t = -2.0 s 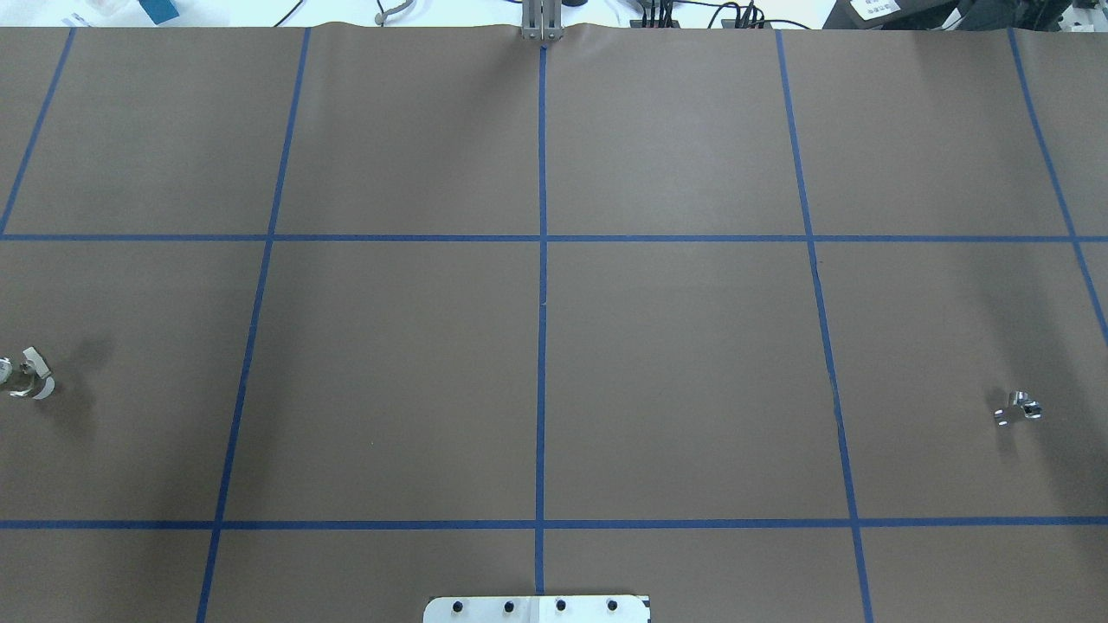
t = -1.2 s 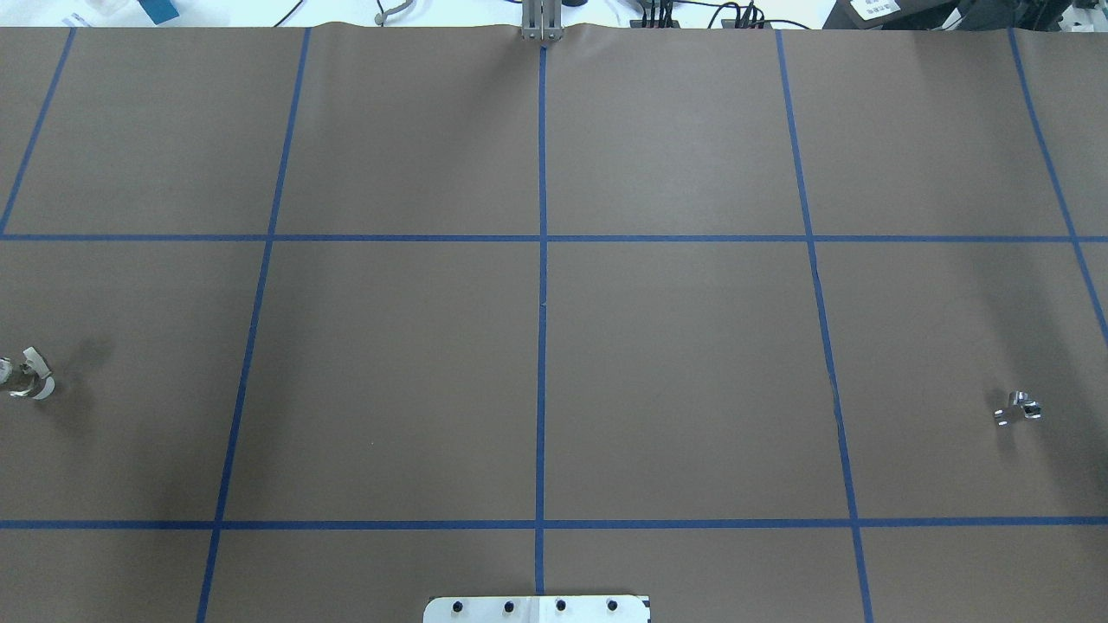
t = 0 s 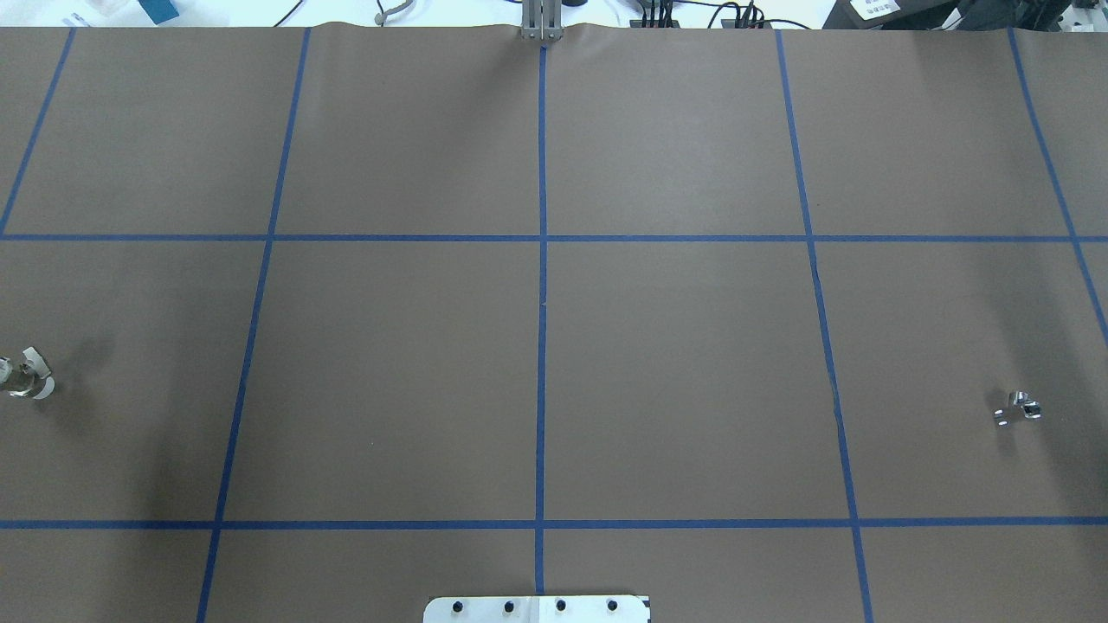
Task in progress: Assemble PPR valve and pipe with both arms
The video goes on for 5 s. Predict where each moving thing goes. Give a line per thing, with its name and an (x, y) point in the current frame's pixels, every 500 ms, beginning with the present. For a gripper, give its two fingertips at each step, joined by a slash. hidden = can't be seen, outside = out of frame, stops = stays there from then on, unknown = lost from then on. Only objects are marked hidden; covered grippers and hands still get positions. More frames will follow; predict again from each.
white PPR valve with handle: (24, 376) (24, 376) (24, 376) (24, 376) (25, 374) (26, 373) (80, 338) (170, 281) (327, 293) (462, 303) (514, 304)
robot's left gripper: outside outside/(12, 358) outside/(24, 374) outside/(41, 383) outside/(41, 387) (9, 370)/(37, 385) (46, 346)/(70, 359) (155, 278)/(181, 288) (311, 277)/(340, 284) (454, 298)/(486, 302) (516, 301)/(548, 304)

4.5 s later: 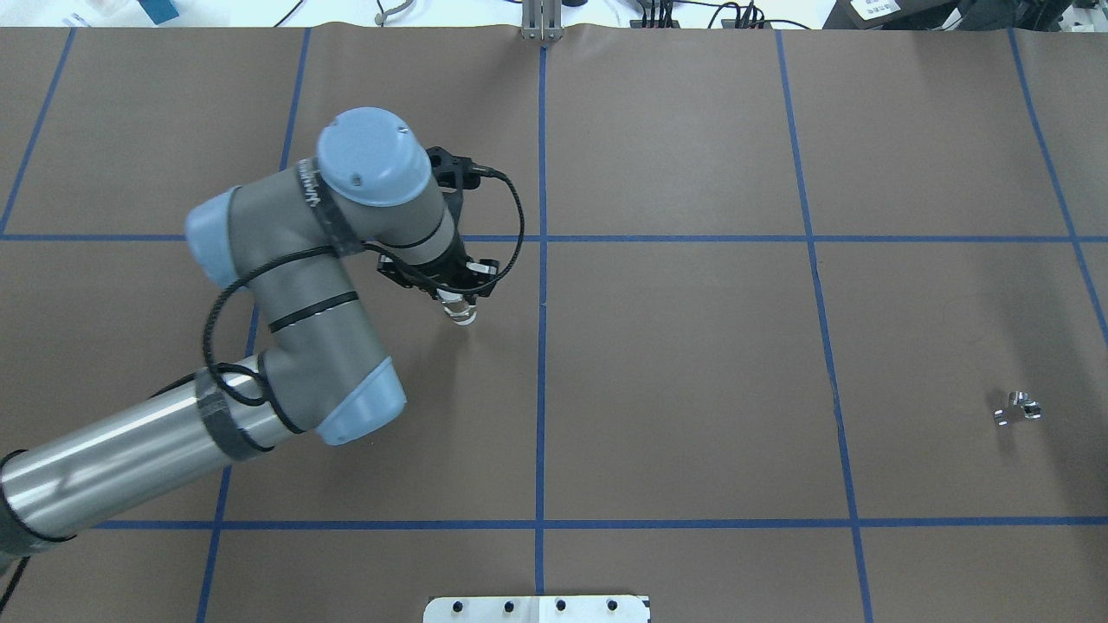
white PPR valve with handle: (457, 303) (510, 304) (539, 308) (545, 312) stops
robot's left gripper: (443, 297)/(474, 302) (514, 300)/(546, 304) (529, 307)/(561, 310) (533, 310)/(565, 314) (527, 313)/(588, 321) (497, 278)/(566, 288) (310, 211)/(386, 236) outside/(72, 137) outside outside outside
robot's right gripper: outside outside outside outside outside outside outside outside outside (1064, 378)/outside (1003, 393)/(1066, 386)

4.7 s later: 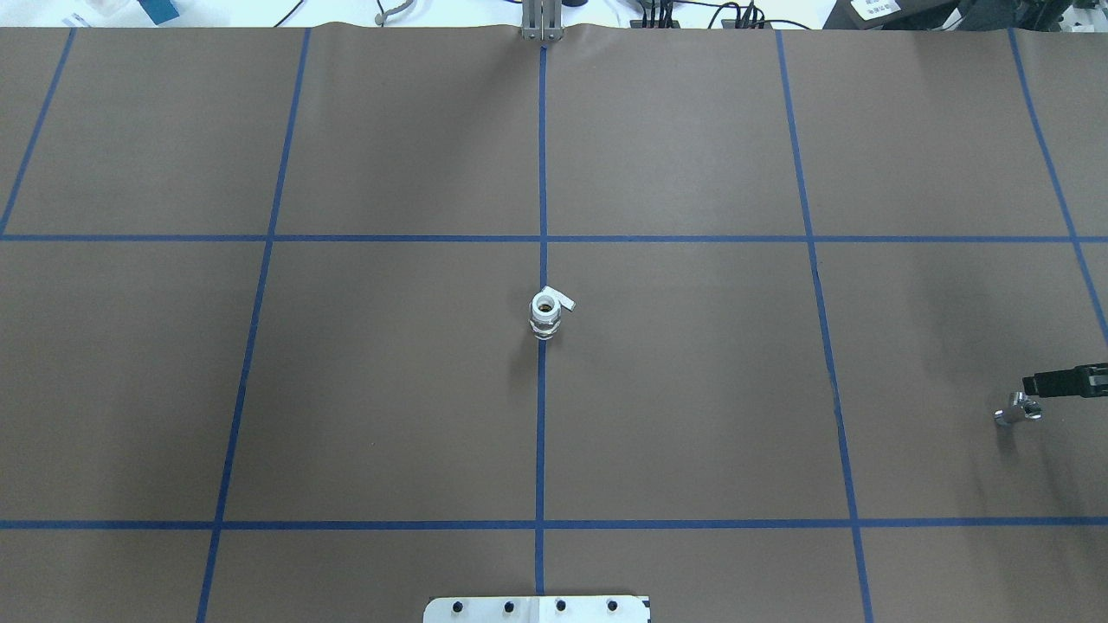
small chrome pipe fitting: (1018, 408) (1018, 408) (1018, 408) (1018, 408) (1017, 408) (983, 388) (898, 337) (817, 287) hidden hidden hidden
robot's right gripper: (1027, 385)/(1091, 379) (998, 400)/(1061, 392) (996, 410)/(1051, 403) (997, 414)/(1034, 409) (1006, 414)/(1024, 412) (974, 396)/(991, 393) (895, 336)/(913, 334) (769, 272)/(789, 274) (627, 248)/(648, 252) (539, 248)/(560, 253) (538, 268)/(558, 273)

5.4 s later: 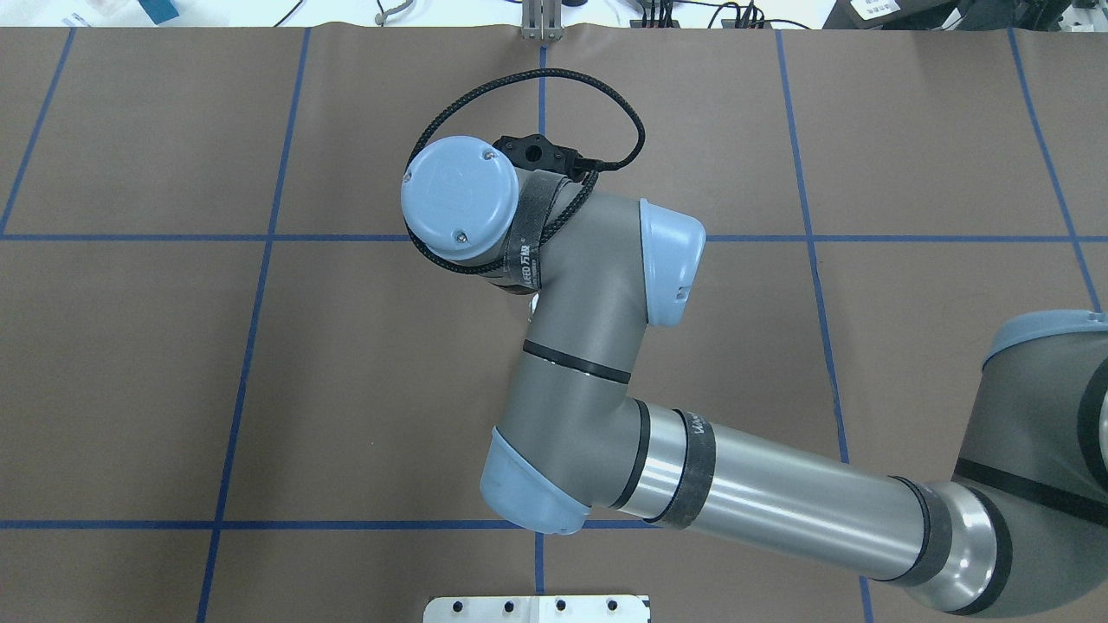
robot's right gripper: (533, 277)/(553, 282) (531, 286)/(551, 291) (530, 280)/(550, 285) (532, 279)/(552, 284) (532, 280)/(552, 285) (533, 287)/(553, 292) (533, 288)/(553, 293) (530, 288)/(550, 292) (520, 283)/(570, 295) (511, 267)/(580, 282) (586, 168)/(660, 180)

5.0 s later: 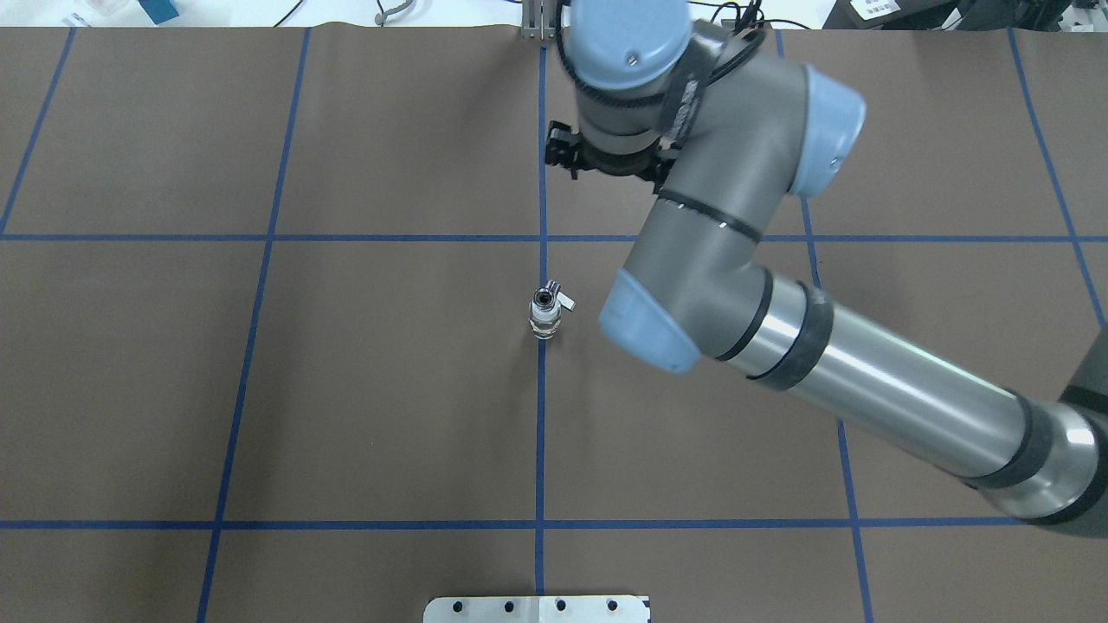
robot's right gripper: (584, 169)/(658, 182) (829, 93)/(907, 86) (1091, 109)/outside outside outside outside outside outside outside stops

